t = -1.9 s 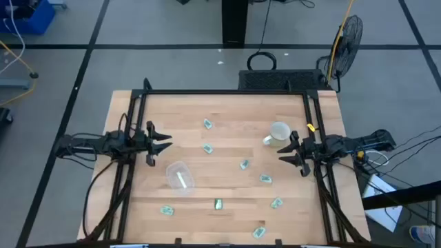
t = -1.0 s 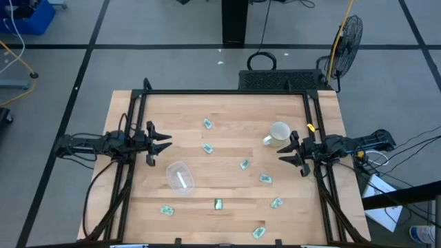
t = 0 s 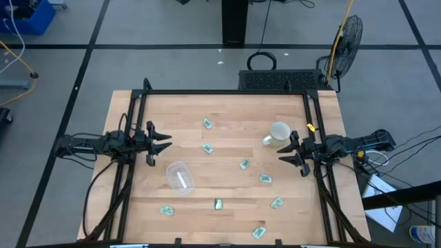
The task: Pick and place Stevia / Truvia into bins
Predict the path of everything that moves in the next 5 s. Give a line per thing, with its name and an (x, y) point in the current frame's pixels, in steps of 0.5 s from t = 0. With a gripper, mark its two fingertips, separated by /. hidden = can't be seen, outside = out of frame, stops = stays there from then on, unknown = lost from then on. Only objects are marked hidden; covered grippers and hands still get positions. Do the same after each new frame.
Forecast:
green sweetener packet: (265, 178) (265, 178) (265, 178) (265, 178) (265, 178) (265, 178) hidden hidden (195, 177) (184, 178) (183, 177)
robot's left gripper: (172, 137)/(172, 143) (170, 134)/(170, 141) (168, 132)/(169, 139) (171, 131)/(172, 136) (175, 129)/(177, 133) (177, 128)/(179, 132) (177, 127)/(179, 132) (177, 127)/(178, 131) (175, 121)/(177, 126) (176, 123)/(178, 128) (178, 126)/(181, 129)
robot's right gripper: (278, 159)/(277, 154) (278, 159)/(277, 154) (278, 159)/(277, 153) (280, 155)/(278, 149) (261, 170)/(260, 165) (264, 180)/(263, 175) (261, 179)/(261, 177) (232, 176)/(232, 176) (187, 176)/(187, 176) (185, 176)/(184, 172) (214, 167)/(213, 161)

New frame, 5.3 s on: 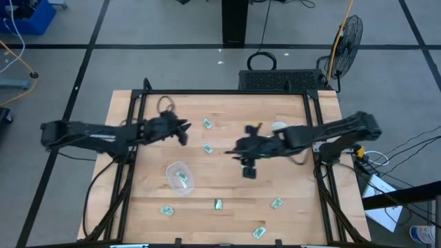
green sweetener packet: (207, 123) hidden hidden hidden hidden hidden (183, 186) stops
robot's left gripper: (188, 121)/(192, 124) (201, 120)/(205, 123) (206, 123)/(207, 124) (195, 145)/(195, 145) (183, 179)/(183, 180) (184, 171)/(187, 178) (194, 148)/(197, 155) (195, 148)/(197, 154) (195, 148)/(198, 154) (203, 153)/(205, 160) (225, 163)/(227, 169)
robot's right gripper: (234, 157)/(235, 150) (252, 160)/(253, 154) (254, 159)/(254, 154) (254, 160)/(254, 154) (254, 161)/(254, 155) (252, 162)/(252, 156) (240, 162)/(242, 157) (246, 163)/(248, 158) (247, 162)/(248, 161) (236, 167)/(236, 167) (232, 162)/(232, 162)

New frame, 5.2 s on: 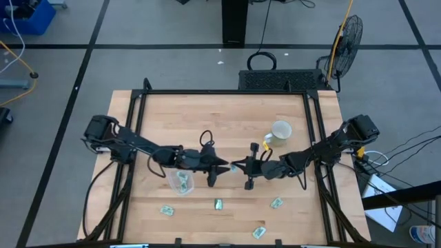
green sweetener packet: (234, 167) (233, 167) (231, 168) (203, 169) hidden hidden (181, 169) hidden hidden hidden (181, 169)
green sweetener packet: hidden hidden (207, 148) (207, 148) (207, 148) (207, 148) hidden hidden (198, 170) (198, 175) (198, 178)
robot's left gripper: (229, 164)/(230, 169) (232, 163)/(233, 169) (232, 166)/(232, 166) (211, 168)/(211, 168) (177, 173)/(178, 174) (191, 156)/(194, 162) (206, 149)/(208, 154) (208, 150)/(209, 152) (194, 168)/(194, 168) (183, 179)/(184, 180) (166, 203)/(167, 209)
robot's right gripper: (232, 162)/(232, 162) (231, 161)/(231, 161) (230, 165)/(230, 164) (231, 171)/(232, 162) (231, 171)/(232, 162) (230, 169)/(231, 159) (230, 168)/(231, 159) (231, 168)/(232, 159) (232, 168)/(233, 159) (232, 173)/(232, 164) (232, 175)/(232, 165)

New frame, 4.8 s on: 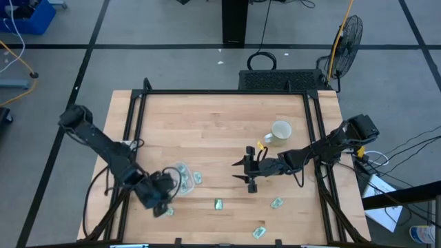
green sweetener packet: (167, 210) (166, 209) (166, 208) hidden (181, 180) hidden hidden hidden hidden (179, 180) (179, 180)
green sweetener packet: (276, 203) (276, 203) (276, 203) (276, 203) (276, 203) (276, 203) (276, 203) (276, 203) (256, 183) (235, 163) (231, 159)
robot's left gripper: (171, 198)/(172, 203) (164, 204)/(165, 209) (168, 205)/(168, 205) (178, 177)/(179, 177) (180, 173)/(181, 178) (196, 169)/(196, 175) (196, 169)/(196, 175) (197, 166)/(197, 172) (207, 162)/(208, 168) (224, 156)/(224, 162) (231, 156)/(232, 162)
robot's right gripper: (232, 175)/(232, 166) (231, 172)/(231, 163) (231, 170)/(231, 161) (231, 170)/(231, 161) (238, 183)/(237, 174) (273, 206)/(273, 197) (277, 203)/(279, 196) (274, 204)/(274, 204) (237, 169)/(237, 169) (233, 156)/(233, 156) (232, 156)/(232, 156)

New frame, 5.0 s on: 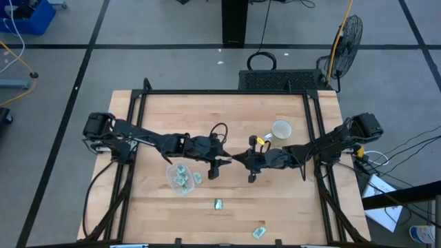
green sweetener packet: (231, 159) (230, 159) hidden (185, 181) hidden hidden hidden hidden hidden hidden hidden
robot's left gripper: (231, 156)/(232, 162) (231, 159)/(231, 159) (194, 162)/(194, 162) (180, 176)/(181, 177) (196, 176)/(197, 181) (201, 177)/(201, 182) (201, 179)/(200, 184) (198, 178)/(198, 183) (199, 179)/(199, 179) (177, 177)/(177, 178) (178, 179)/(179, 182)
robot's right gripper: (232, 156)/(232, 156) (232, 158)/(232, 154) (235, 174)/(235, 165) (235, 175)/(235, 166) (235, 181)/(234, 172) (235, 177)/(233, 169) (235, 177)/(234, 168) (236, 177)/(235, 168) (236, 177)/(235, 168) (236, 177)/(235, 169) (236, 184)/(234, 176)

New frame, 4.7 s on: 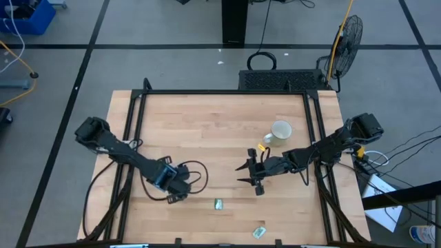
green sweetener packet: (259, 232) (259, 232) (259, 232) (259, 232) (259, 232) (259, 232) (259, 232) (259, 232) (259, 232) (259, 230) (248, 212)
robot's left gripper: (174, 180)/(174, 180) (186, 181)/(187, 187) (209, 188)/(208, 195) (220, 188)/(219, 194) (218, 197)/(217, 202) (203, 177)/(203, 177) (178, 179)/(179, 180) (182, 177)/(182, 183) (195, 180)/(195, 186) stops
robot's right gripper: (237, 179)/(235, 170) (233, 192)/(231, 183) (245, 205)/(242, 197) (262, 224)/(260, 215) (259, 218)/(258, 209) (252, 207)/(251, 198) (248, 200)/(247, 192) (254, 212)/(251, 204) (258, 231)/(255, 223) (262, 236)/(259, 228) (255, 222)/(255, 222)

